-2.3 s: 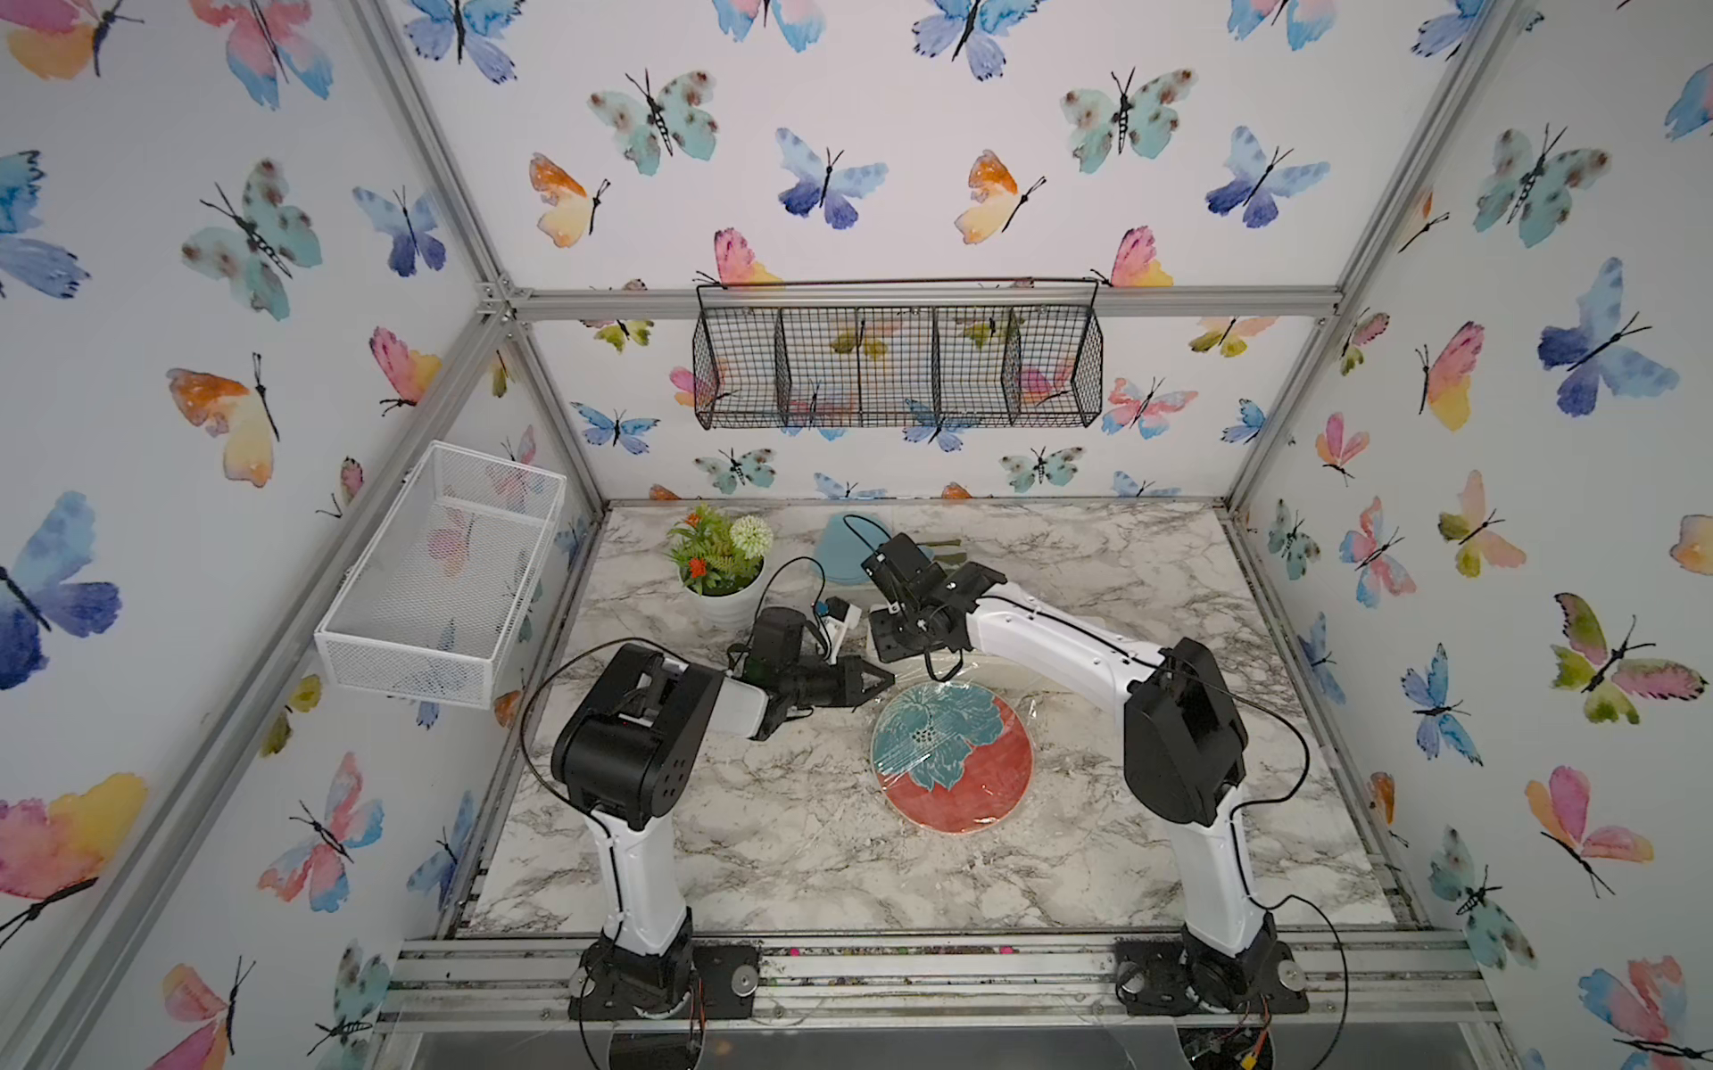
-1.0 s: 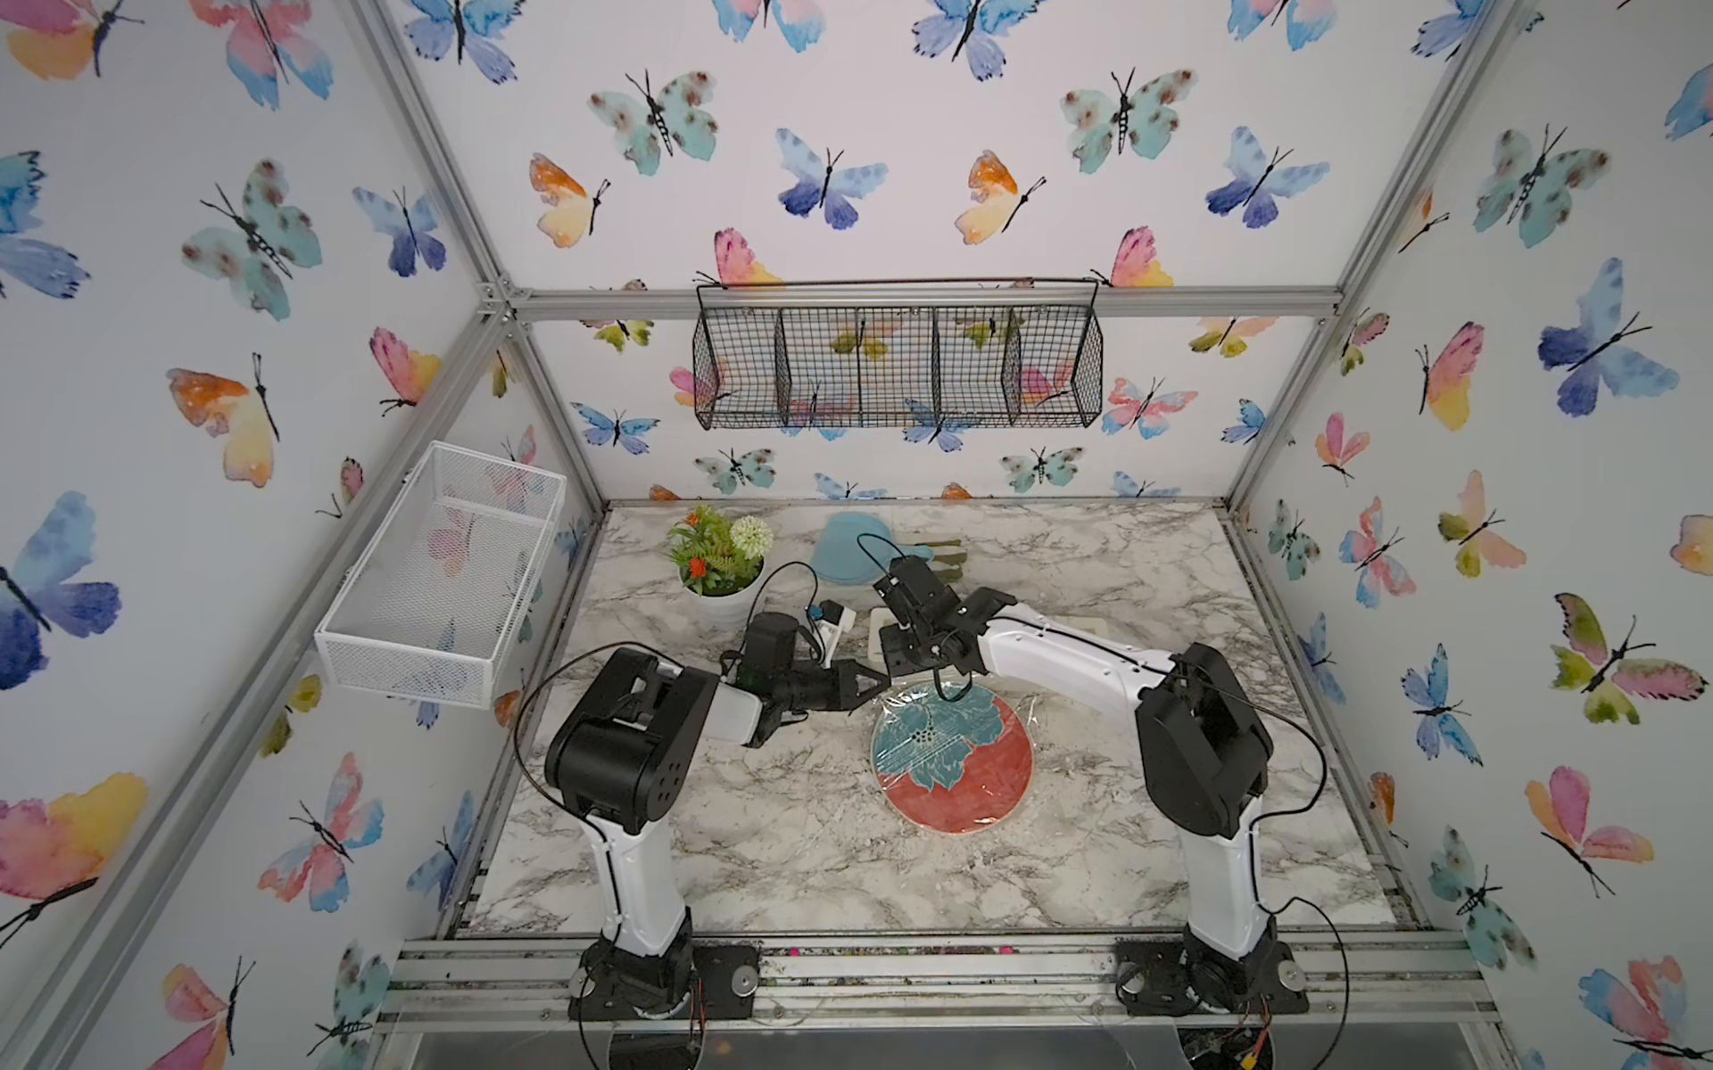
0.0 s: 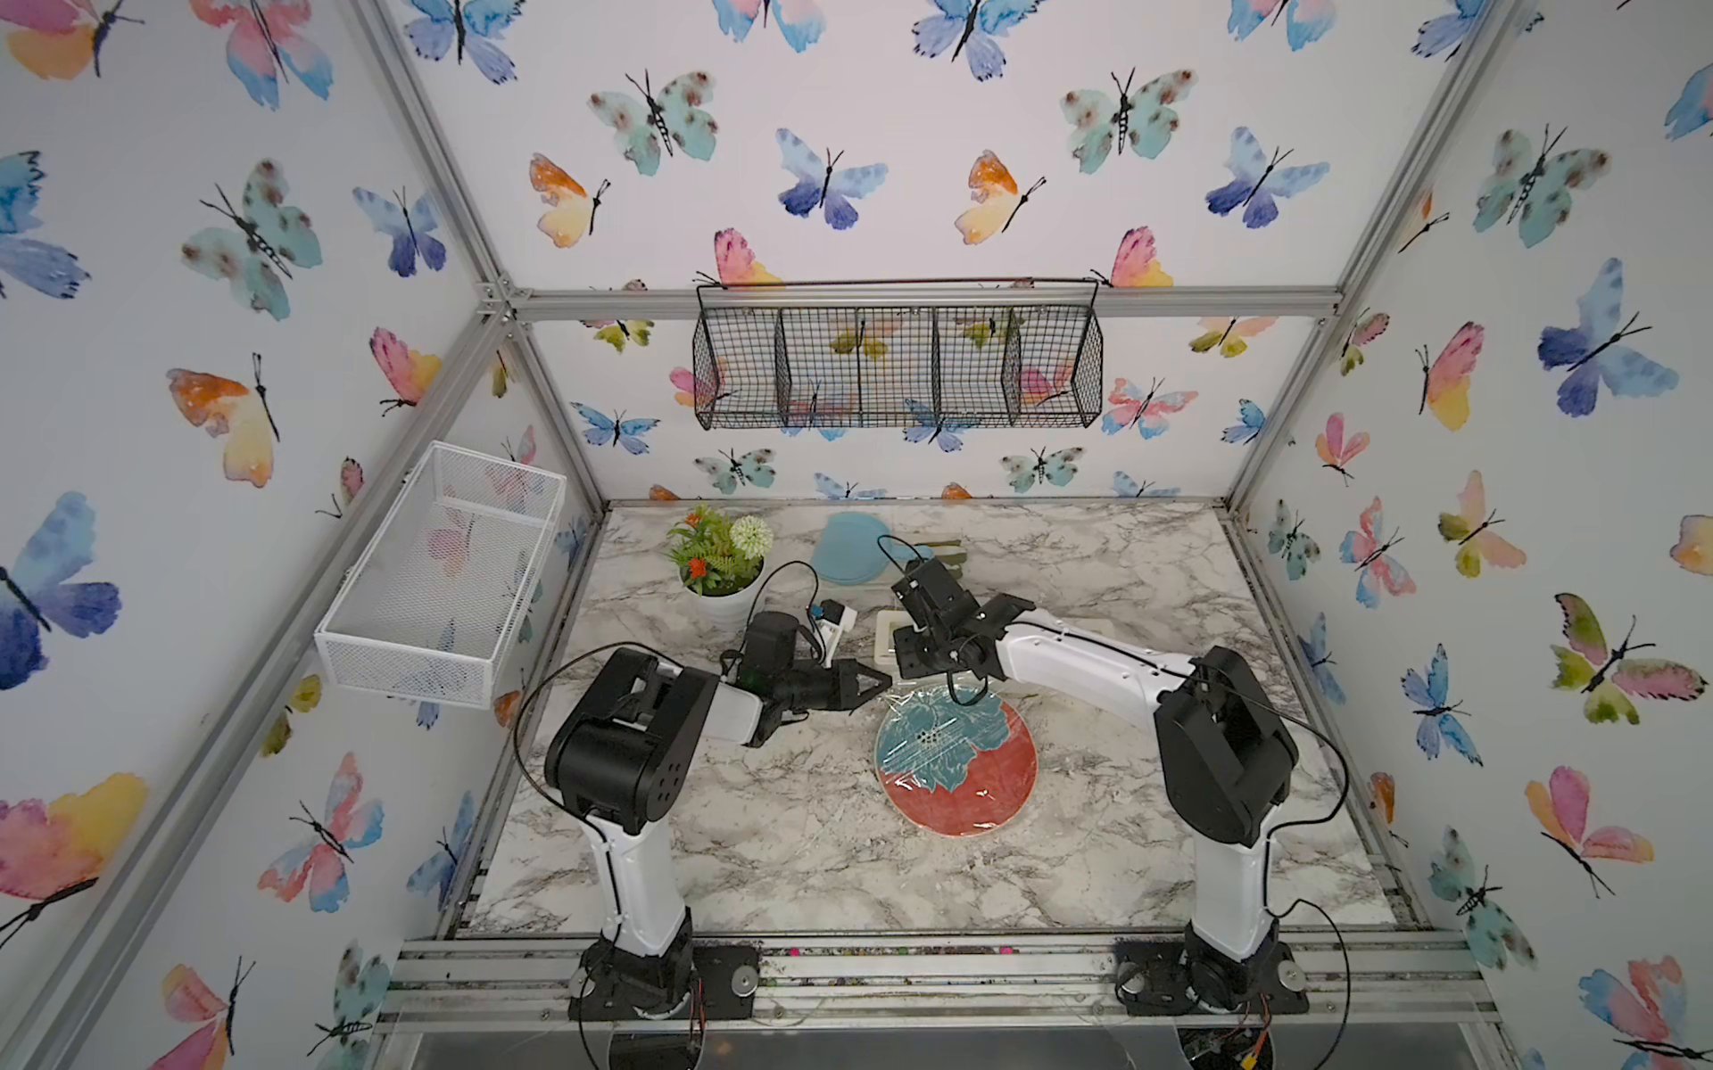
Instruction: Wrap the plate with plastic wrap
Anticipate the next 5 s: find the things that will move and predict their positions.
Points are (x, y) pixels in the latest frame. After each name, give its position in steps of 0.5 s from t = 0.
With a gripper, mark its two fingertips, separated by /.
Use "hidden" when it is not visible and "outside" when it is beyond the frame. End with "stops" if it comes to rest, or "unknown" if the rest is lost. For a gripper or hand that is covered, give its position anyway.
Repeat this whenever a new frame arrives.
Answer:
robot's left gripper: (887, 679)/(888, 679) (862, 648)/(880, 646) (878, 636)/(898, 633) (891, 622)/(896, 622) stops
robot's right gripper: (909, 649)/(927, 646) (915, 647)/(933, 645) (915, 647)/(932, 644) (919, 646)/(937, 644) (920, 646)/(937, 644) (923, 645)/(940, 643) (925, 643)/(943, 641) (929, 645)/(946, 643) (932, 646)/(949, 645) (958, 652)/(975, 652) (943, 649)/(966, 647)

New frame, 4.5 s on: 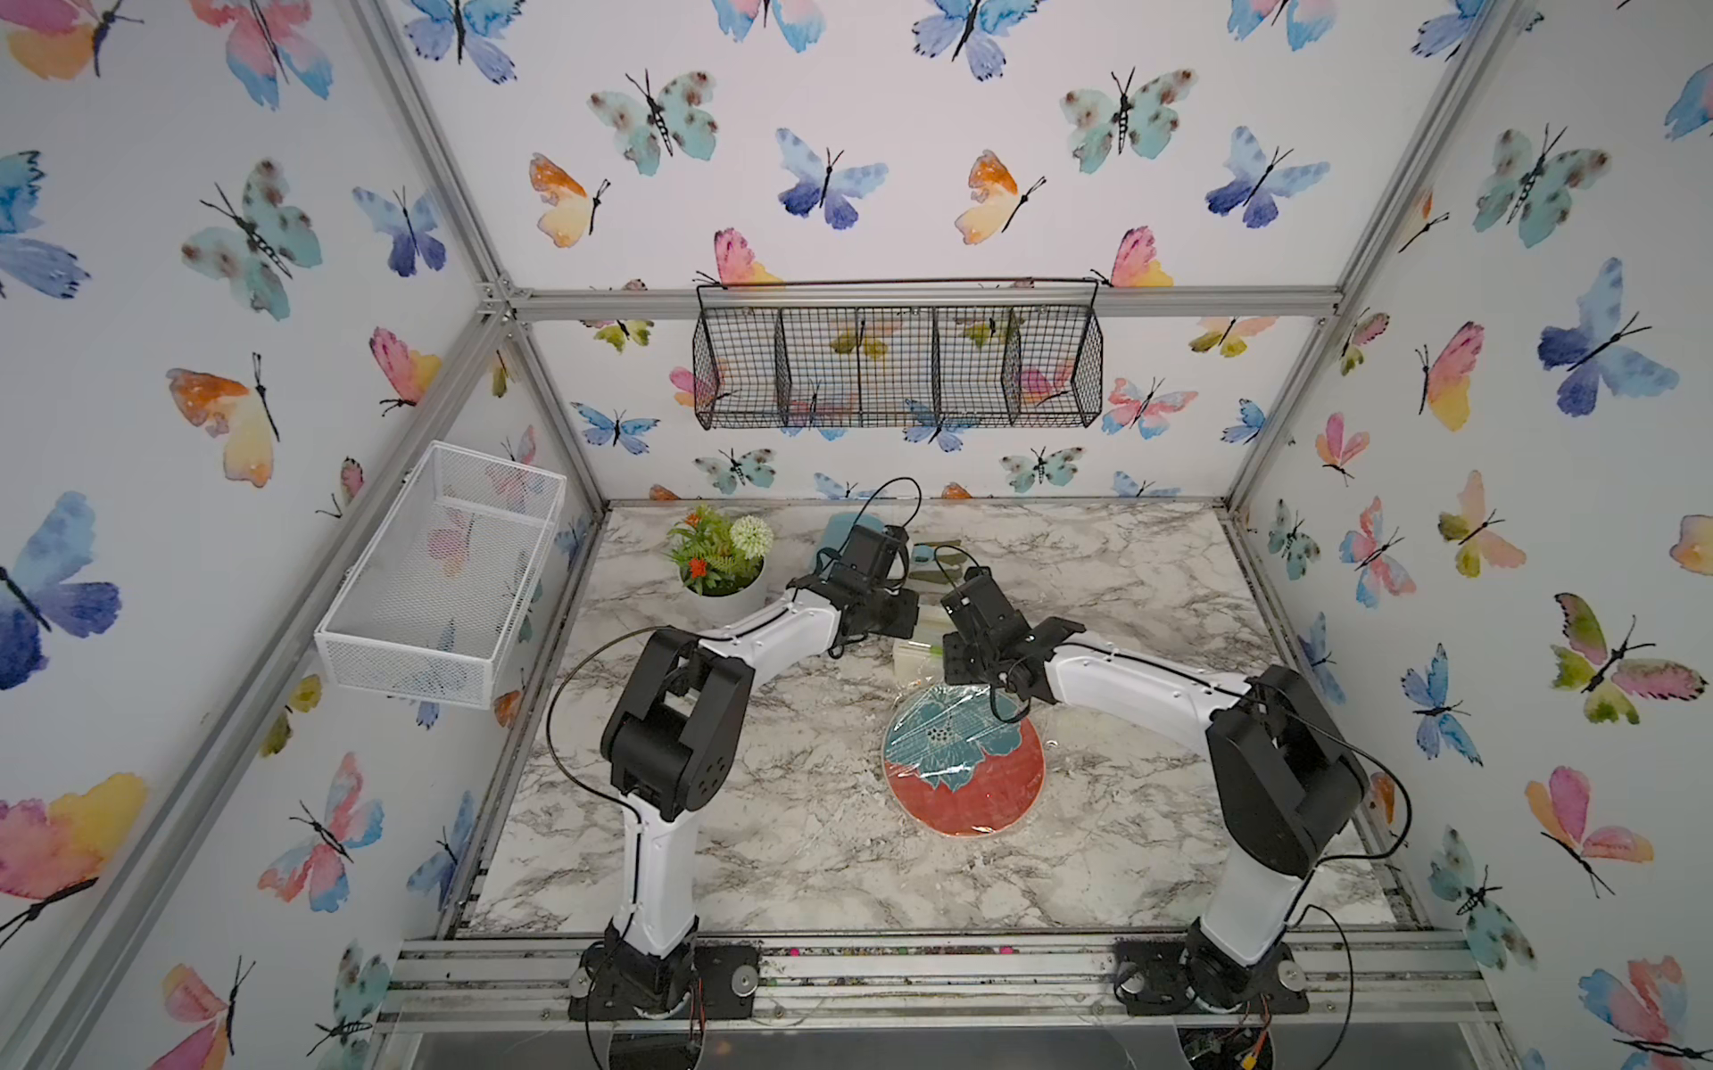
robot's left gripper: (897, 615)/(907, 616) (884, 621)/(903, 623) (862, 676)/(885, 678) (888, 687)/(913, 688) (918, 672)/(934, 673) (911, 684)/(913, 684) (907, 682)/(907, 682) stops
robot's right gripper: (957, 652)/(975, 652) (943, 649)/(966, 647) (945, 642)/(966, 640) (938, 648)/(958, 646) (933, 644)/(954, 642) (921, 629)/(941, 628) (919, 638)/(934, 636) (918, 638)/(939, 635) (926, 642)/(940, 640) (944, 649)/(958, 647) (961, 655)/(982, 653)

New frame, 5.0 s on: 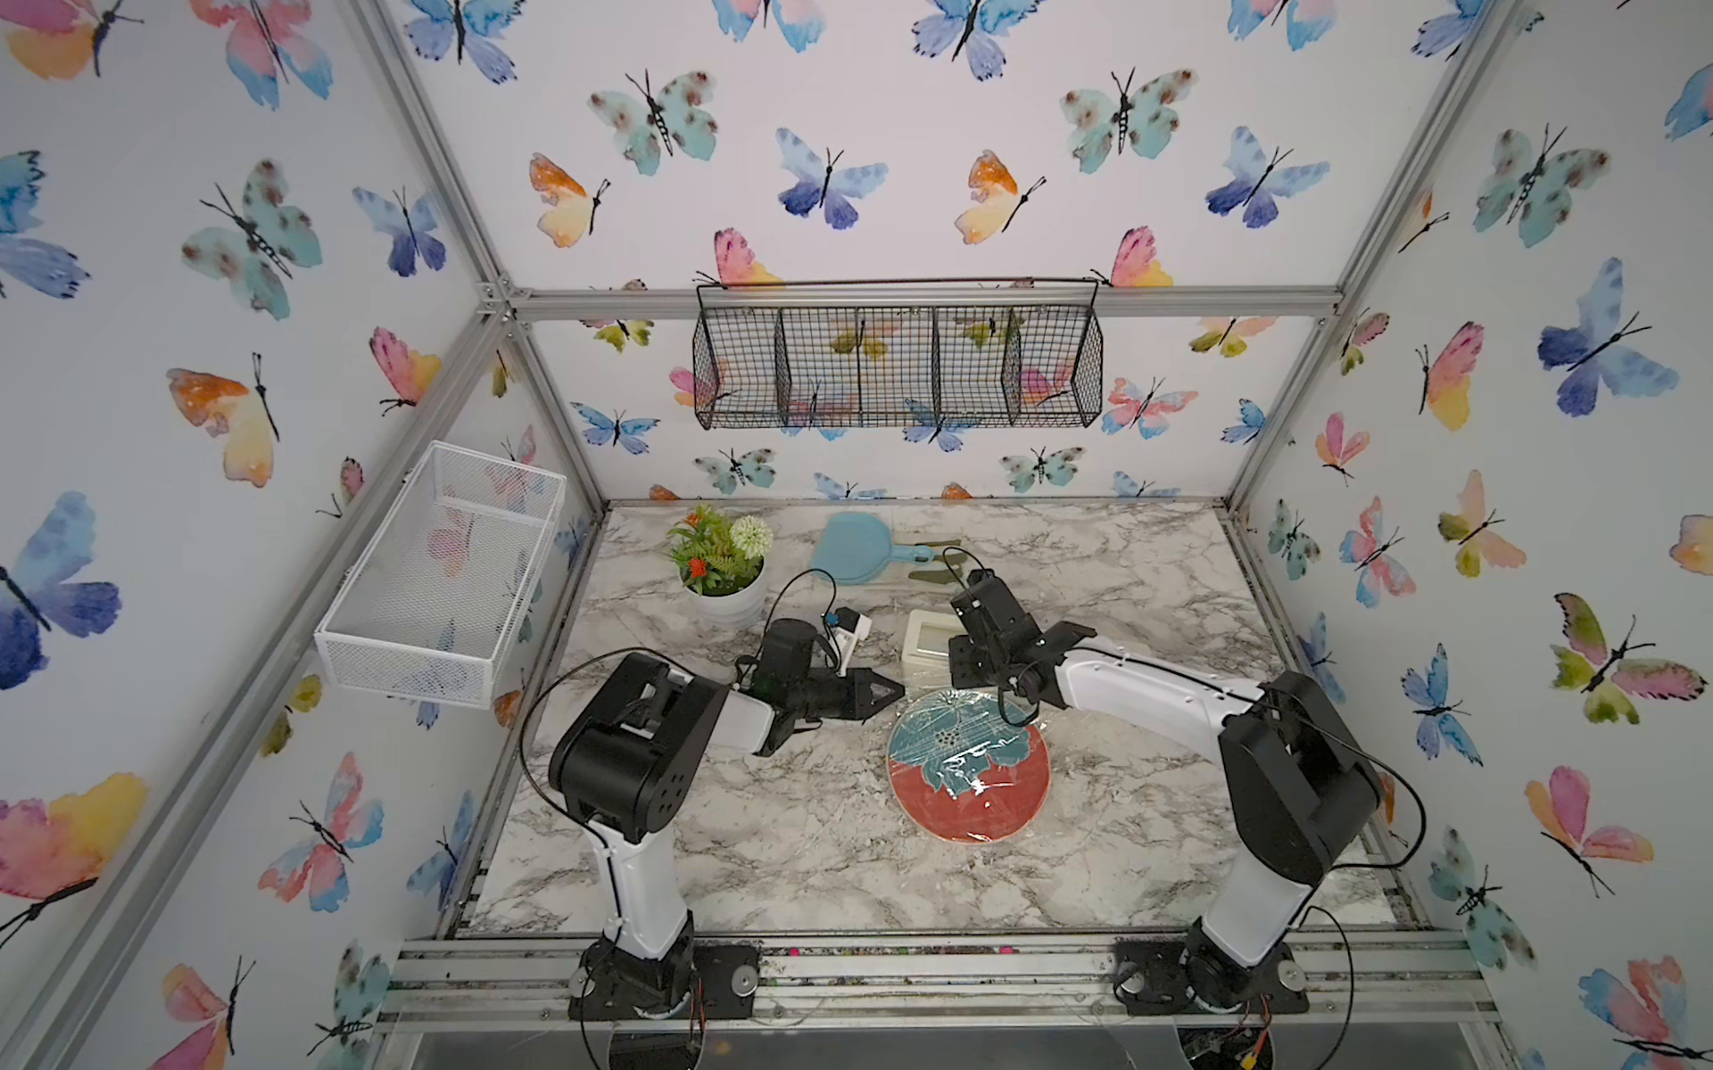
cream plastic wrap dispenser: (1014, 653) (1014, 653) (1014, 655) (1014, 657) (1018, 658) (1020, 658) (1007, 653) (984, 644) stops
robot's left gripper: (899, 689)/(901, 689) (899, 690)/(900, 690) (899, 691)/(900, 691) (899, 691)/(900, 691) (901, 691)/(901, 691) (889, 684)/(908, 683) (889, 659)/(911, 660) (871, 663)/(894, 661) (875, 695)/(900, 693) (893, 709)/(898, 708) (893, 710)/(894, 710)
robot's right gripper: (961, 655)/(982, 653) (1003, 661)/(1024, 660) (1047, 669)/(1070, 669) (1065, 675)/(1090, 676) (1080, 682)/(1107, 687) (1083, 676)/(1139, 687) (1096, 677)/(1154, 706) (1049, 625)/(1093, 653) (1065, 622)/(1118, 639) (1023, 628)/(1070, 630) (1027, 643)/(1069, 642)

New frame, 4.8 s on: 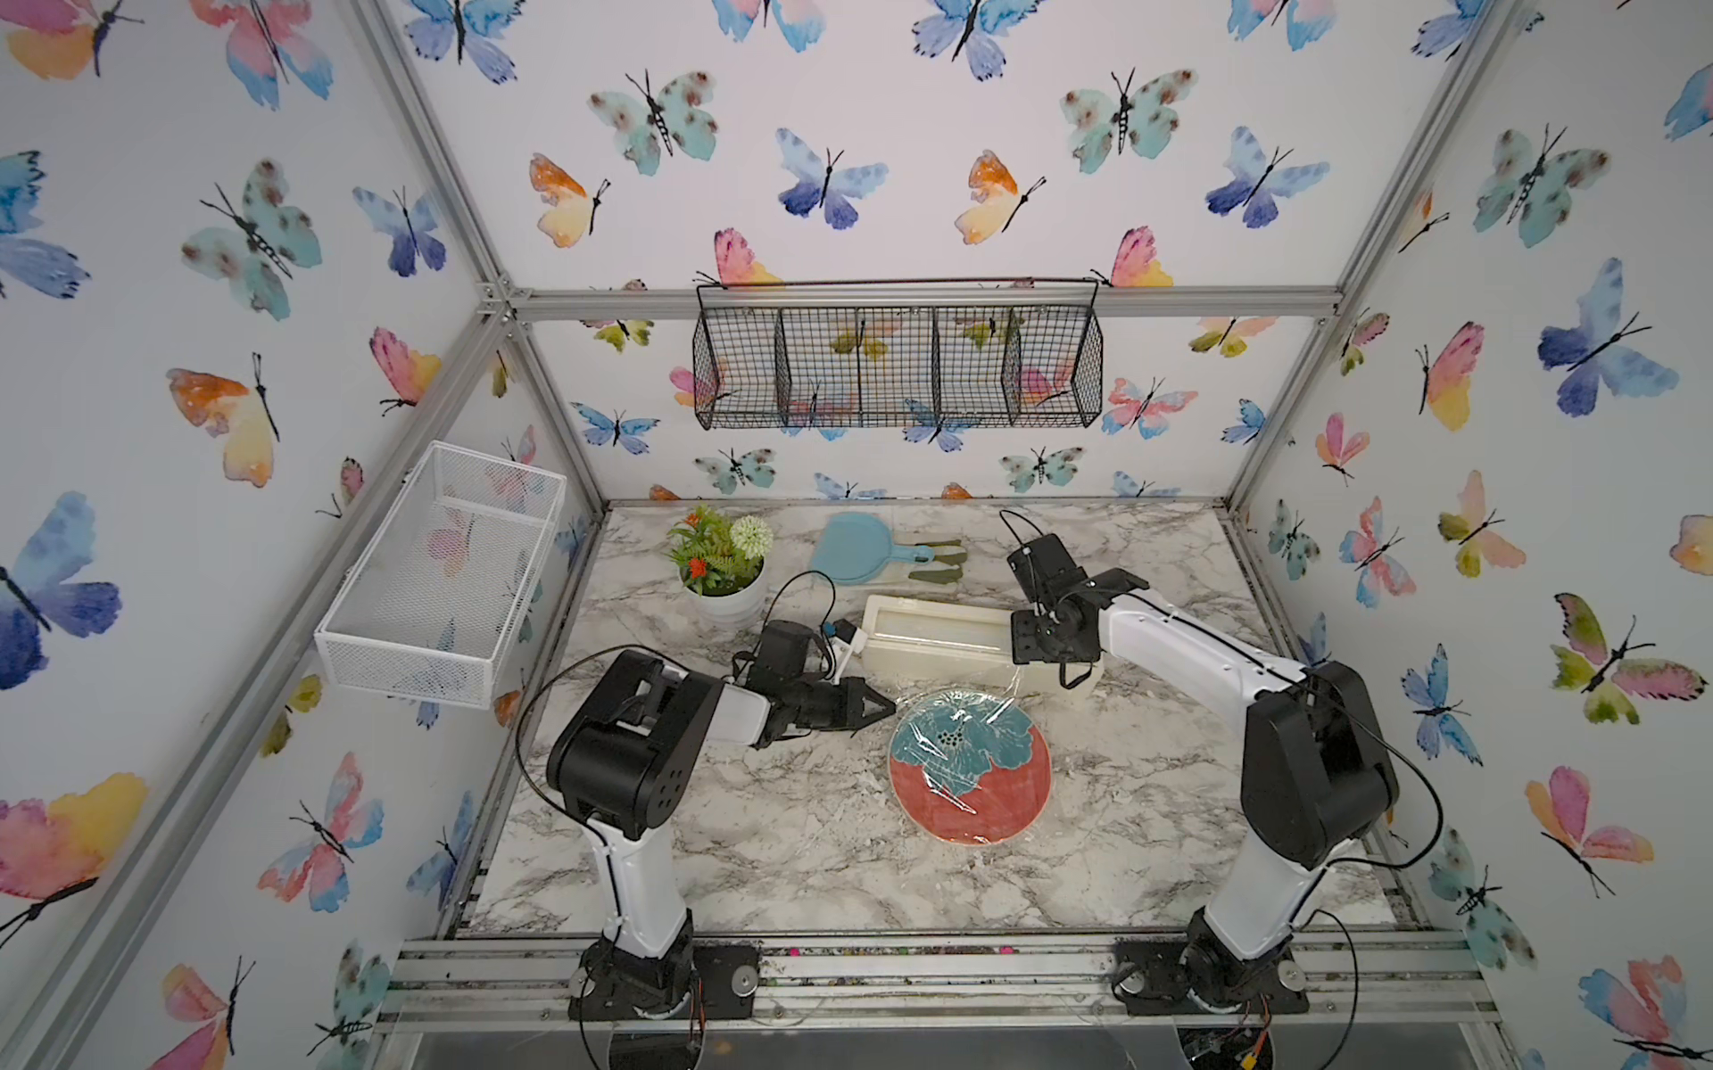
robot's left gripper: (894, 709)/(895, 709) (892, 711)/(893, 711) (891, 714)/(892, 714) (881, 704)/(905, 702) (883, 593)/(916, 596) (877, 621)/(901, 626) (874, 616)/(883, 618) (864, 612)/(882, 615) (868, 610)/(901, 617) (868, 613)/(910, 622) (893, 620)/(921, 629)
robot's right gripper: (1025, 640)/(1069, 639) (1029, 646)/(1070, 645) (1036, 649)/(1085, 653) (1056, 653)/(1105, 658) stops

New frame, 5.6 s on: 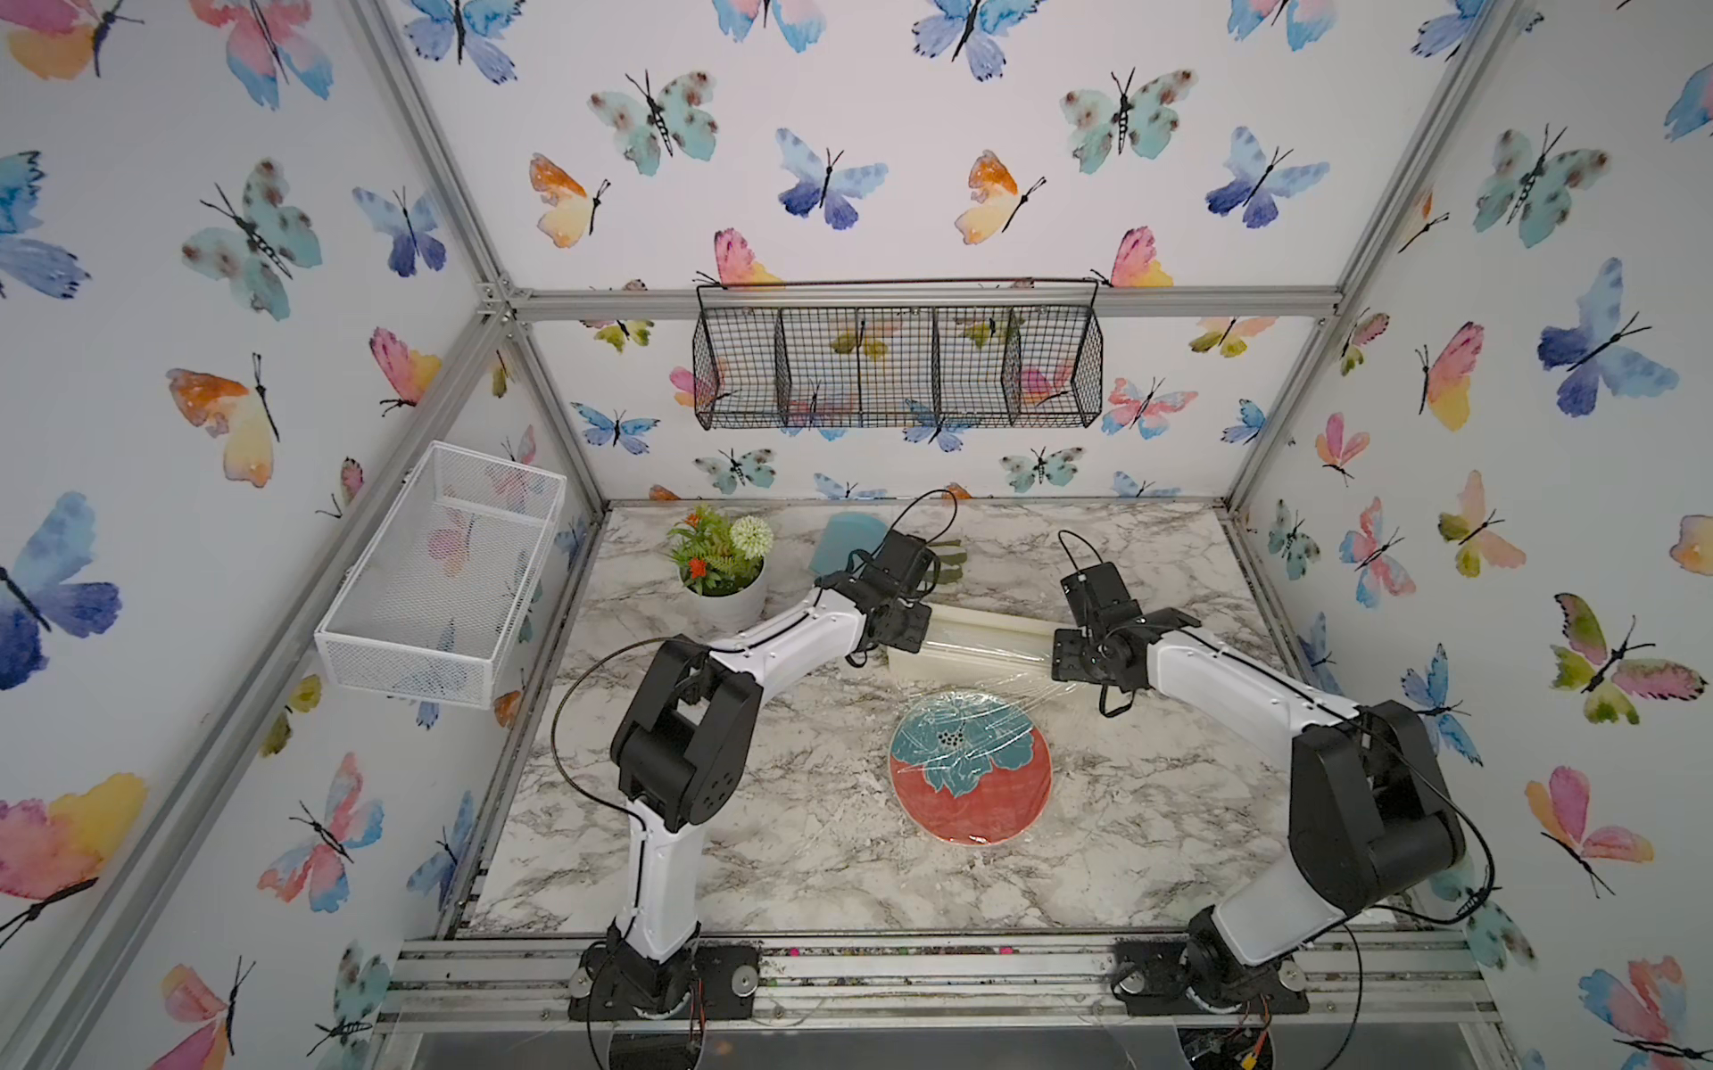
robot's left gripper: (887, 624)/(904, 629) (886, 624)/(900, 628) (886, 623)/(900, 627) (887, 621)/(901, 625) (888, 622)/(901, 626) (889, 622)/(900, 625) (887, 617)/(896, 619) (885, 613)/(893, 615) (859, 610)/(898, 619) (948, 604)/(973, 631) (932, 587)/(950, 614)

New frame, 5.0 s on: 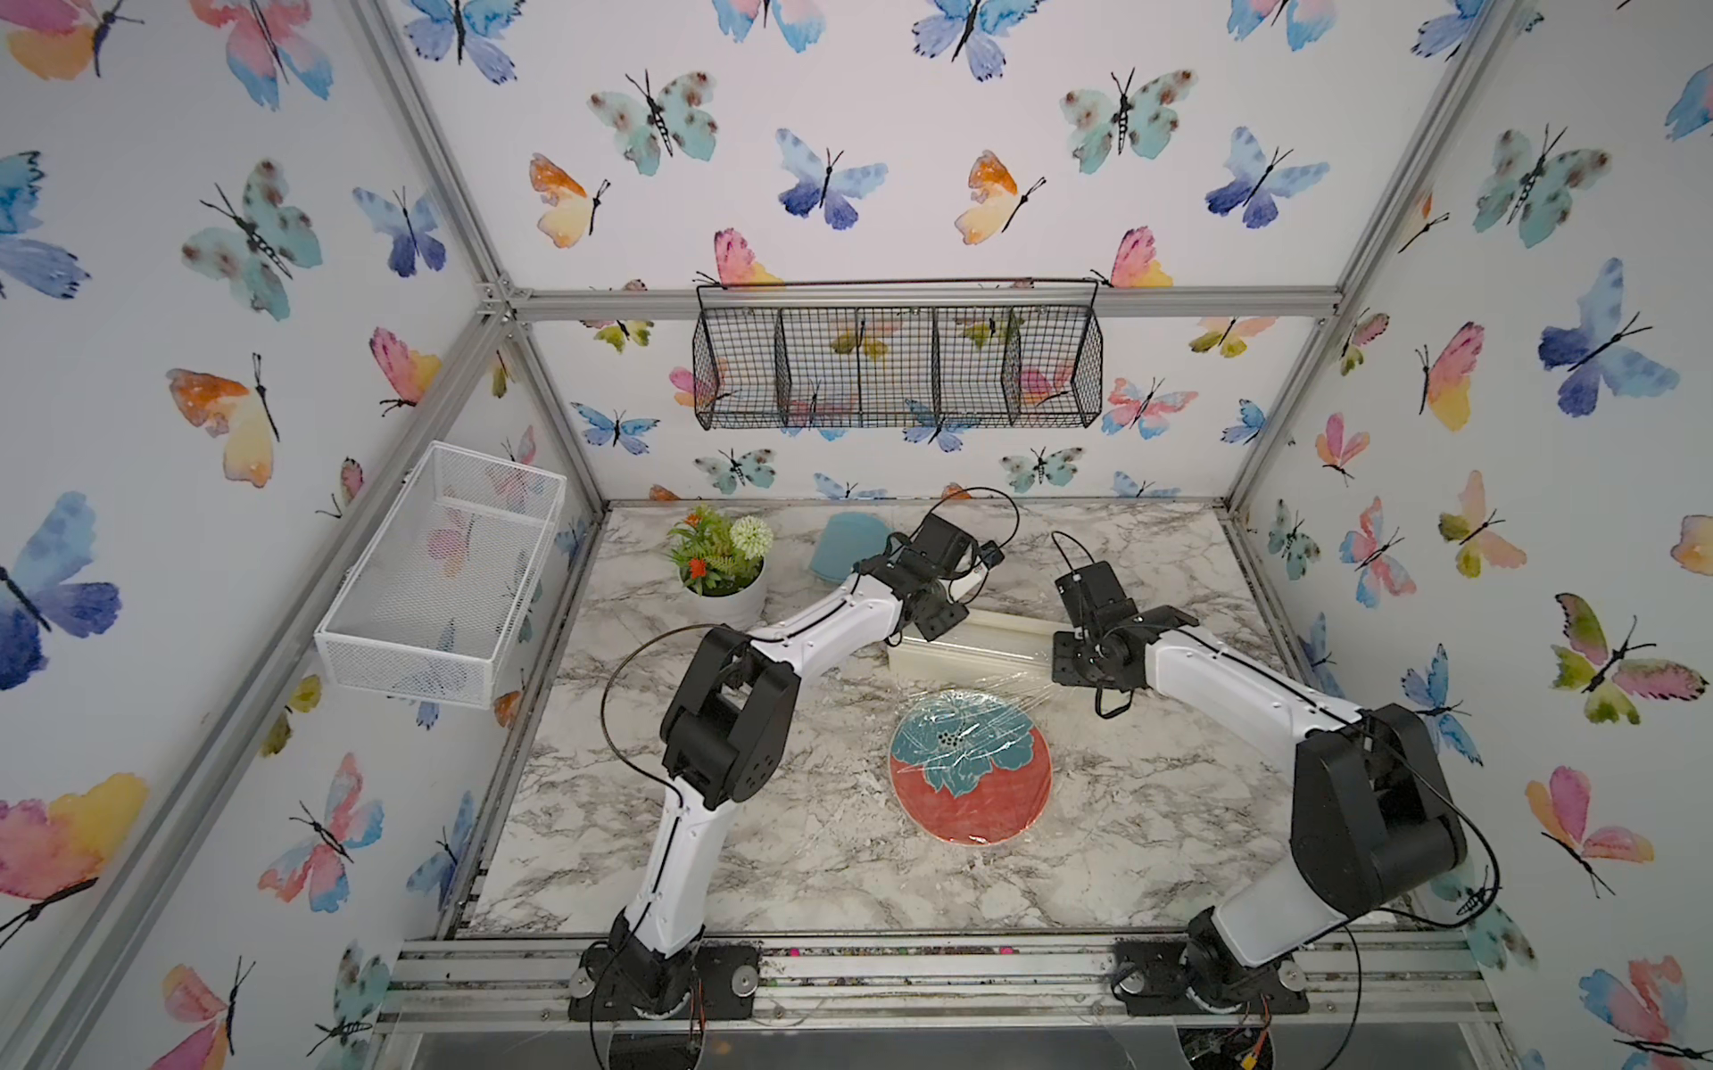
robot's left gripper: (932, 587)/(950, 614) (924, 599)/(937, 615) (907, 596)/(919, 610) (905, 596)/(918, 609) (876, 562)/(906, 577) (871, 682)/(902, 691) (879, 683)/(908, 690) (885, 685)/(918, 695) (900, 705)/(925, 712) (912, 699)/(923, 701) (908, 699)/(909, 700)
robot's right gripper: (1070, 661)/(1092, 663) (1077, 664)/(1099, 666) (1098, 668)/(1123, 672) (1118, 672)/(1146, 678) (1083, 660)/(1123, 674) (1058, 682)/(1098, 700) (1043, 612)/(1087, 629) (1079, 663)/(1128, 679) (1054, 702)/(1089, 718) (1053, 707)/(1076, 718) (1058, 687)/(1059, 687)

